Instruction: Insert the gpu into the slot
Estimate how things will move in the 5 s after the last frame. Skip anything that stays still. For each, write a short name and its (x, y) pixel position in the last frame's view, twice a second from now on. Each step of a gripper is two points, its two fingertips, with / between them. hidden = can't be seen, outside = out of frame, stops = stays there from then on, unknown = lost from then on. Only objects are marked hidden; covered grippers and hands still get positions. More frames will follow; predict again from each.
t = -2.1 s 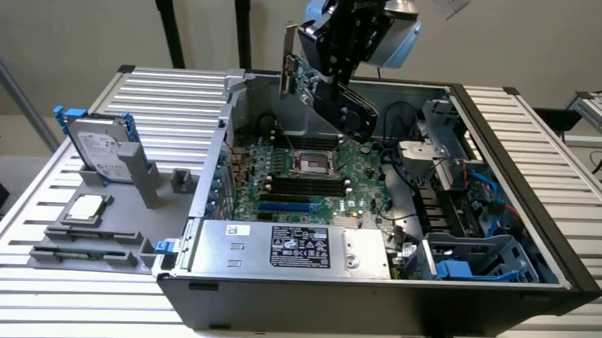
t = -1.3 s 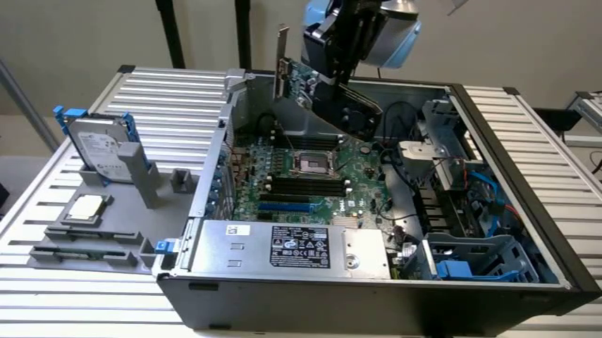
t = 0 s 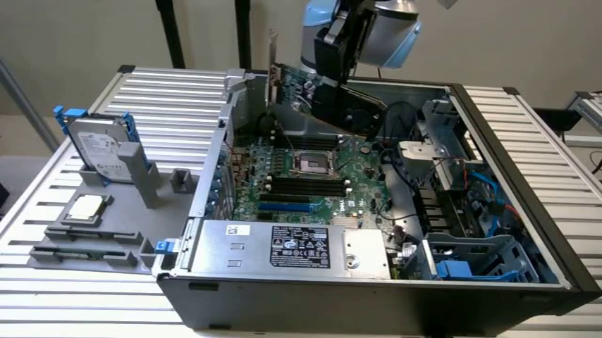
graphics card with black cooler: (325, 98) (325, 98) (324, 100) (324, 101) (322, 104) (319, 109) (315, 115) (311, 121) (308, 126) (305, 131) (301, 137)
gripper: (332, 92)/(328, 98) (332, 92)/(328, 98) (331, 92)/(329, 99) (331, 93)/(329, 99) (329, 95)/(329, 102) (327, 101)/(327, 108) (322, 107)/(322, 114) (317, 113)/(318, 120) (315, 118)/(315, 125) (311, 123)/(312, 131) (307, 128)/(308, 136)

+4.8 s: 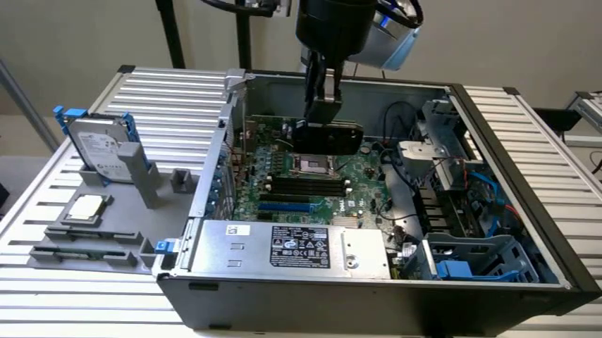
graphics card with black cooler: (303, 134) (300, 140) (298, 145) (297, 149) (296, 152) (295, 155) (294, 158) (292, 161) (290, 165) (287, 169) (286, 172)
gripper: (309, 126)/(310, 134) (305, 131)/(305, 139) (304, 136)/(304, 144) (303, 141)/(304, 149) (303, 142)/(304, 150) (303, 145)/(303, 153) (302, 149)/(302, 157) (297, 154)/(297, 162) (293, 158)/(293, 166) (292, 162)/(292, 170) (292, 166)/(292, 174)

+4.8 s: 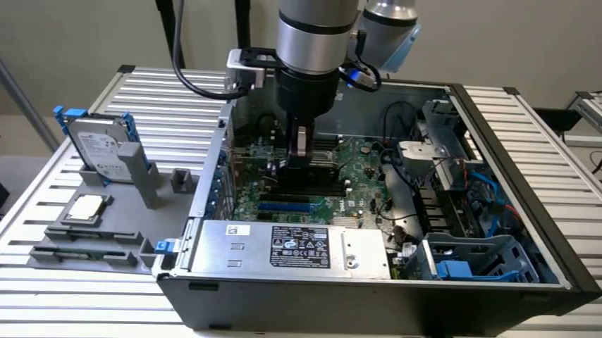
graphics card with black cooler: (286, 171) (285, 174) (284, 177) (283, 180) (282, 184) (281, 186) (281, 187) stops
gripper: (292, 164)/(292, 172) (291, 168)/(292, 176) (291, 172)/(291, 180) (290, 176)/(290, 184) (288, 178)/(288, 186) (288, 178)/(288, 186) (287, 179)/(287, 187) (287, 180)/(287, 188) stops

